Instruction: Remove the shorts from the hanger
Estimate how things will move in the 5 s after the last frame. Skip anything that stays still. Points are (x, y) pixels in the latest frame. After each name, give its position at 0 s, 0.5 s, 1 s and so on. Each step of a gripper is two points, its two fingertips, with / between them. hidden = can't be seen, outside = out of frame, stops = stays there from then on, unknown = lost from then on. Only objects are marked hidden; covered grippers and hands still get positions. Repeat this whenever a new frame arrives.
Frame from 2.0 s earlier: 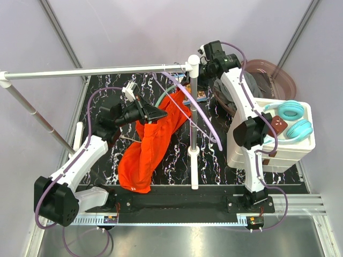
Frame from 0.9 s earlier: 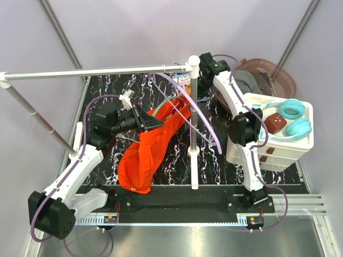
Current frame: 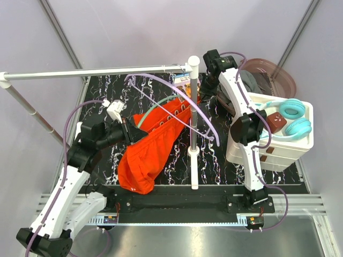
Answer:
orange shorts: (152, 143) (155, 144) (157, 142) (161, 137) (169, 139) (186, 128) (212, 94) (248, 56) (264, 59) (258, 71) (251, 84)
green hanger: (160, 114) (138, 104) (133, 106) (115, 98) (107, 96) (114, 99) (125, 102) (129, 108) (129, 110) (129, 113) (129, 114)
purple hanger: (176, 104) (183, 103) (186, 112) (180, 115) (173, 113) (170, 107) (175, 103) (167, 108) stops
robot's left gripper: (146, 133)/(147, 133) (141, 130)/(142, 130) (145, 126)/(146, 126) (129, 111)/(130, 110) (119, 105)/(120, 104) (128, 105)/(129, 104) (133, 115)/(134, 114) (136, 122)/(137, 121) (135, 124)/(136, 123) (135, 128)/(136, 128) (136, 129)/(137, 129)
robot's right gripper: (202, 101)/(202, 101) (208, 101)/(208, 101) (200, 98)/(200, 98) (214, 102)/(214, 102) (220, 101)/(220, 101) (225, 86)/(225, 86) (247, 41)/(247, 41) outside outside (284, 5)/(284, 5) (257, 40)/(273, 52)

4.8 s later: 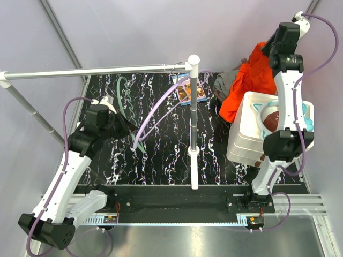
orange shorts: (252, 83) (250, 86) (248, 90) (248, 89) (246, 88) (242, 87) (241, 84) stops
green hanger: (129, 114) (130, 114) (130, 115) (130, 116) (130, 117) (131, 118) (135, 120) (138, 121) (134, 115) (131, 107) (127, 100)
purple hanger: (168, 105) (168, 106) (167, 107) (169, 110) (173, 114) (177, 117) (182, 116) (185, 113) (186, 109) stops
robot's left gripper: (136, 129)/(137, 128) (136, 130)/(137, 129) (137, 130)/(138, 130) (136, 131)/(137, 130) (136, 133)/(137, 132) (137, 133)/(137, 132) (140, 135)/(141, 134) (142, 136)/(143, 135) (141, 136)/(142, 136) (137, 129)/(137, 128) (130, 121)/(131, 120)
robot's right gripper: (266, 45)/(271, 49) (232, 78)/(250, 84) (214, 98)/(233, 99) (215, 106)/(231, 105) (228, 100)/(228, 100) (240, 64)/(240, 64) (248, 51)/(249, 52) (238, 54)/(253, 58) (215, 74)/(234, 79) (211, 93)/(230, 99) (211, 101)/(228, 106)

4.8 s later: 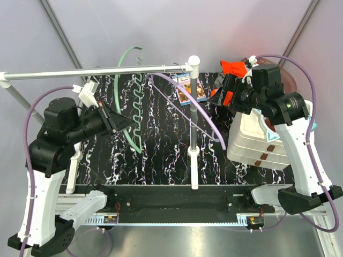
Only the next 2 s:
green hanger: (129, 100) (121, 103) (113, 106) (110, 108) (112, 111)
robot's left gripper: (133, 121)/(134, 121) (121, 119)/(121, 118) (120, 116)/(121, 116) (124, 108)/(125, 108) (125, 121)/(126, 121)

